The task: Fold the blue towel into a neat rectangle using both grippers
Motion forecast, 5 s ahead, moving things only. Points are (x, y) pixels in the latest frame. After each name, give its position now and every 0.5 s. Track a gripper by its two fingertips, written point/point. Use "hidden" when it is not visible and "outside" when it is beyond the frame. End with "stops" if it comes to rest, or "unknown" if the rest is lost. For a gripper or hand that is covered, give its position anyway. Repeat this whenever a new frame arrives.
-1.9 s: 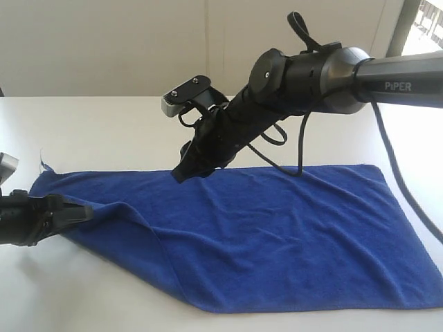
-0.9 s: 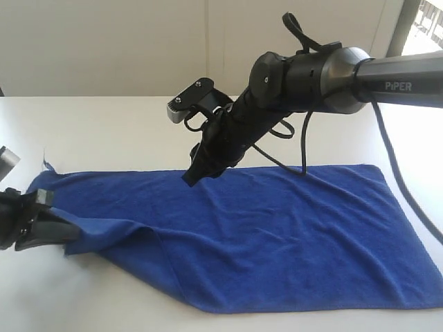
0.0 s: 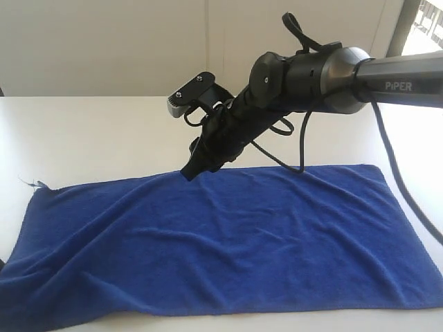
blue towel: (217, 245) (215, 246) (215, 246) (215, 246) (215, 246) (214, 243) (214, 242) (216, 242) (239, 233) stops
robot's left gripper: outside outside (12, 189)/(21, 186) (58, 192)/(60, 191) (50, 199)/(52, 199) (42, 189)/(44, 189) (38, 142)/(40, 142) (7, 75)/(9, 75) (5, 79)/(7, 79) (6, 82)/(9, 82) (40, 100)/(42, 100)
robot's right gripper: (190, 169)/(204, 156) (190, 169)/(204, 155) (246, 148)/(258, 139) (359, 153)/(359, 153) (356, 178)/(356, 178) (364, 175)/(364, 175) (365, 156)/(365, 156) (369, 168)/(369, 168) (406, 170)/(406, 170) (419, 142)/(419, 142) (428, 234)/(428, 234)

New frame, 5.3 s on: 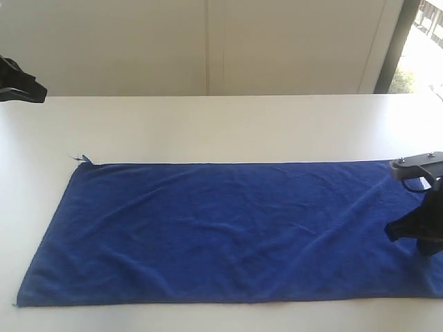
blue towel: (239, 233) (240, 234) (241, 234) (241, 234) (241, 234) (241, 234) (242, 234) (238, 234) (227, 233) (193, 233) (166, 234)
robot's left gripper: (40, 96)/(42, 96) (40, 95)/(42, 95) (40, 95)/(42, 95) (40, 95)/(42, 95) (41, 96)/(43, 96) (44, 104)/(46, 104) (44, 104)/(46, 104) (44, 104)/(46, 104) (44, 104)/(46, 104) (44, 105)/(46, 105) (42, 100)/(44, 100)
robot's right gripper: (424, 253)/(424, 253) (434, 266)/(434, 266) (438, 265)/(439, 265) outside (426, 216)/outside (421, 220)/outside (423, 218)/(431, 218) (426, 213)/(427, 213) (393, 182)/(394, 182) (295, 155)/(295, 154) (164, 160)/(165, 160)

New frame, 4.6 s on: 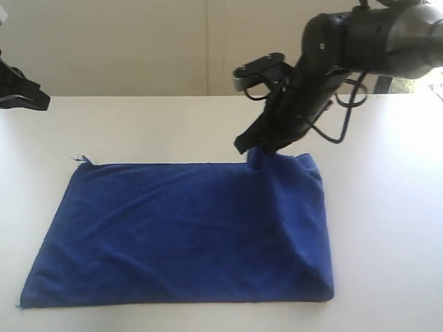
blue towel: (184, 233) (162, 234) (148, 234) (147, 234) (160, 235) (194, 237) (228, 240) (249, 238) (257, 237) stops
robot's left gripper: (44, 104)/(46, 104) (41, 98)/(43, 98) (38, 96)/(40, 96) (36, 98)/(39, 98) (36, 101)/(39, 101) (37, 101)/(39, 101) (37, 101)/(39, 101) (49, 109)/(51, 109) (110, 116)/(112, 116) (179, 151)/(181, 151) (194, 162)/(203, 165)
robot's right gripper: (268, 152)/(269, 152) (143, 162)/(144, 162) (91, 163)/(91, 162) (71, 179)/(104, 161) (190, 180)/(190, 179) (210, 221)/(210, 221) (275, 228)/(275, 228) (318, 226)/(318, 226) (302, 182)/(307, 178) (250, 186)/(261, 175) (240, 211)/(255, 194)

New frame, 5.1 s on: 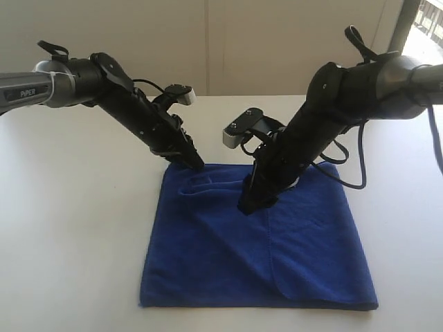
robot's left gripper: (195, 165)/(204, 168) (201, 170)/(209, 173) (202, 175)/(215, 181) (205, 176)/(211, 179) (208, 182)/(209, 183) (208, 174)/(209, 175) (202, 158)/(203, 159) (204, 153)/(206, 154) (213, 124)/(215, 125) (209, 120)/(211, 120) (229, 95)/(230, 95)
robot's right gripper: (240, 212)/(255, 193) (245, 219)/(259, 199) (245, 221)/(260, 202) (246, 221)/(260, 202) (254, 223)/(268, 202) (244, 201)/(260, 181) (246, 209)/(259, 193) (252, 187)/(253, 187) (227, 207)/(228, 207) (201, 220)/(201, 219) (203, 214)/(203, 213)

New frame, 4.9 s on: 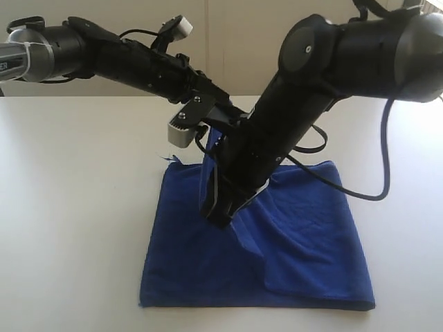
blue towel: (255, 232) (254, 233) (254, 234) (254, 233) (254, 232) (255, 227) (253, 231) (253, 235) (252, 236) (246, 238) (246, 238)
robot's left gripper: (226, 101)/(227, 101) (201, 111)/(203, 111) (192, 131)/(194, 131) (190, 149)/(192, 149) (262, 108)/(264, 108) (287, 78)/(289, 78) (212, 122)/(214, 123) (187, 143)/(188, 144) (181, 159)/(182, 160) (174, 159)/(175, 161) (172, 175)/(173, 176)
robot's right gripper: (203, 221)/(204, 220) (201, 212)/(202, 211) (188, 229)/(189, 229) (192, 235)/(193, 234) (280, 203)/(280, 202) (325, 167)/(325, 166) (214, 202)/(215, 201) (171, 245)/(172, 244) (153, 264)/(154, 263) (141, 263)/(142, 262) (141, 282)/(142, 281)

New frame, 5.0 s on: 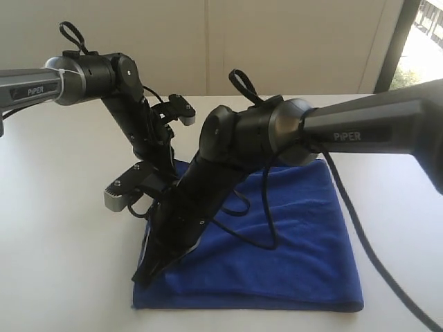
robot's left gripper: (172, 175)/(173, 176) (166, 162)/(175, 174) (165, 156)/(175, 167) (184, 161)/(192, 166) (187, 180)/(188, 181) (185, 187)/(186, 188) stops
robot's right gripper: (141, 282)/(142, 281) (133, 302)/(136, 299) (120, 293)/(142, 261) (174, 241)/(193, 210) (135, 302)/(150, 267) (131, 310)/(146, 275) (137, 309)/(144, 294) (140, 310)/(141, 309) (248, 276)/(256, 248) outside/(342, 309) (349, 291)/(348, 264)

